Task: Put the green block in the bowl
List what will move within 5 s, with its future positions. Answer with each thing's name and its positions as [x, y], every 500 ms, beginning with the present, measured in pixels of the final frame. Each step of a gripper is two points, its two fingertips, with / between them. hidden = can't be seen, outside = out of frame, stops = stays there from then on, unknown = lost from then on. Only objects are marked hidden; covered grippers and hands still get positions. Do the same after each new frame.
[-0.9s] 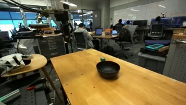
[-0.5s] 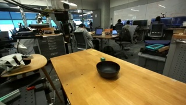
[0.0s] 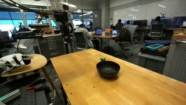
green block: [103, 60] [103, 60] [103, 60] [103, 60] [103, 60] [103, 60] [103, 60] [103, 60] [104, 58] [106, 56] [107, 53]
gripper: [67, 42]/[64, 38] [67, 45]/[64, 41] [72, 50]/[69, 46] [79, 53]/[76, 50] [87, 55]/[83, 52] [94, 56]/[91, 53] [101, 58]/[97, 56] [104, 60]/[100, 57] [104, 58]/[102, 57] [105, 57]/[103, 56] [108, 53]/[106, 52]

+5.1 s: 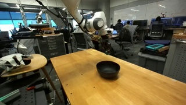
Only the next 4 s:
green block: [108, 53] [108, 51] [106, 59] [106, 67] [109, 72] stops
gripper: [109, 53]/[106, 52] [109, 51]/[106, 50] [108, 58]/[105, 57] [104, 69]/[102, 67] [110, 72]/[107, 69] [113, 66]/[108, 61] [108, 54]/[102, 50] [104, 50]/[97, 47] [106, 47]/[98, 45]

